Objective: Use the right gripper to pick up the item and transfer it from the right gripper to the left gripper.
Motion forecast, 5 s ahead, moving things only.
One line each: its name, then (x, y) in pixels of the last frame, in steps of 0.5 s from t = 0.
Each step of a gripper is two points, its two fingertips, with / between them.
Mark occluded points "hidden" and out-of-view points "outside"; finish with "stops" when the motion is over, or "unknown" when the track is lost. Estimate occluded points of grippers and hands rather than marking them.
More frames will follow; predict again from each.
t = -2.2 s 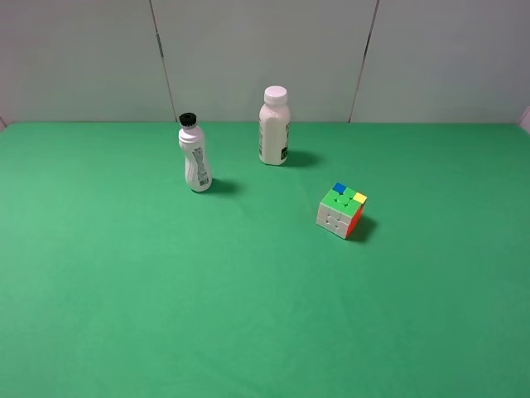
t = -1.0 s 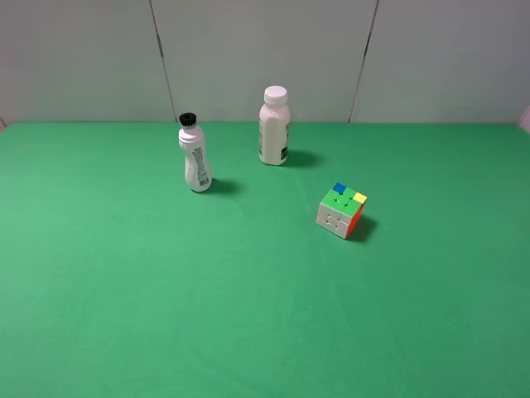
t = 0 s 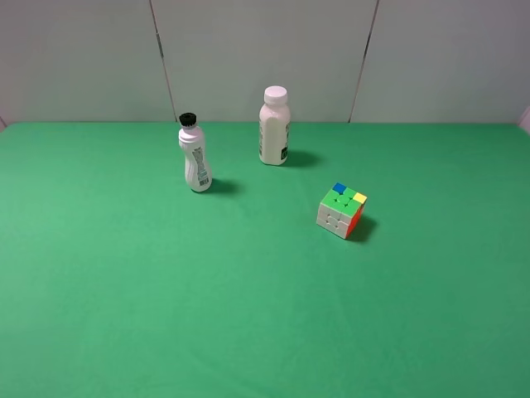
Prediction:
Rubik's cube: (341, 211) (341, 211) (341, 211) (341, 211) (341, 211) (341, 211) (341, 211) (341, 211) (341, 211) (341, 211) (339, 199)
right gripper: outside (463, 185)/(472, 178) (429, 183)/(439, 175) (369, 179)/(381, 169) (341, 190)/(355, 174) (328, 210)/(350, 183) (325, 221)/(351, 190) (327, 222)/(351, 195) (329, 223)/(351, 199) (330, 223)/(351, 201) (327, 211)/(350, 190)

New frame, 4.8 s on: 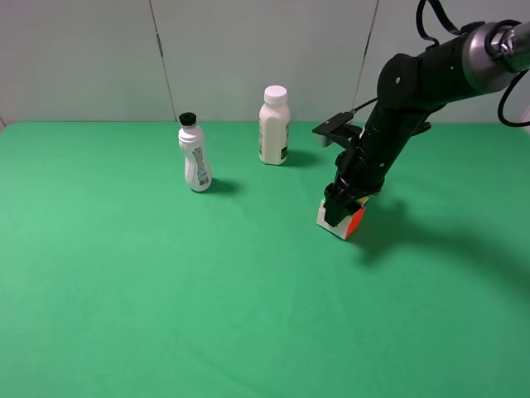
Rubik's cube: (341, 211) (337, 187) (333, 162) (296, 156) (259, 150) (242, 142) (238, 140) (235, 138) stops
right gripper: (330, 223)/(351, 201) (323, 197)/(349, 177) (316, 171)/(346, 154) (278, 164)/(311, 148) (240, 157)/(277, 142) (223, 149)/(261, 135) (219, 147)/(258, 133) stops
left gripper: outside outside outside outside outside outside (45, 206)/(0, 145) (131, 214)/(86, 149) (209, 221)/(164, 153) (252, 179)/(207, 114) (256, 169)/(215, 106)

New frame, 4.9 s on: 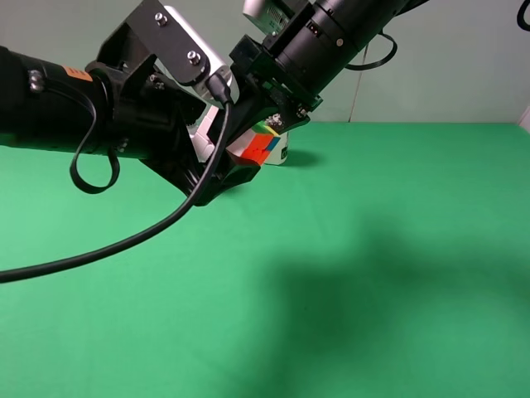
right gripper: (216, 145)/(255, 132) (214, 141)/(253, 129) (212, 138)/(251, 126) (211, 138)/(252, 128) (208, 135)/(258, 138) (210, 125)/(266, 135) (245, 102)/(297, 110) (305, 76)/(361, 76) (411, 44)/(482, 23) (497, 141)/(528, 152) outside
left gripper: (258, 170)/(214, 104) (252, 164)/(217, 111) (248, 159)/(219, 116) stops

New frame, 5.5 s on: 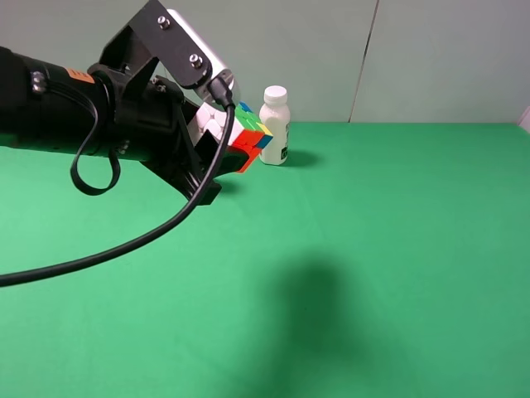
Rubik's cube: (229, 134) (230, 136) (230, 138) (224, 129) (165, 152) (114, 173) (98, 184) (104, 196) (113, 213) (111, 214) (109, 214)
left gripper: (246, 159)/(218, 116) (246, 161)/(218, 118) (247, 164)/(219, 120) (241, 157)/(211, 111) (180, 177)/(150, 136) (129, 194)/(99, 158) (114, 202)/(84, 169) (121, 212)/(90, 182) (131, 226)/(99, 201) (129, 226)/(96, 202) (127, 225)/(93, 203)

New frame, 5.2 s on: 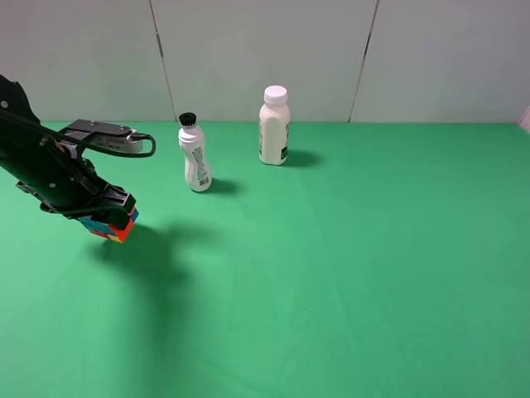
Rubik's cube: (108, 215) (112, 222) (115, 227) stops
left gripper: (126, 225)/(92, 203) (132, 228)/(81, 212) (136, 231)/(73, 220) (133, 233)/(69, 222) (120, 224)/(55, 212) (84, 191)/(32, 179) (22, 142)/(2, 132) outside outside outside outside

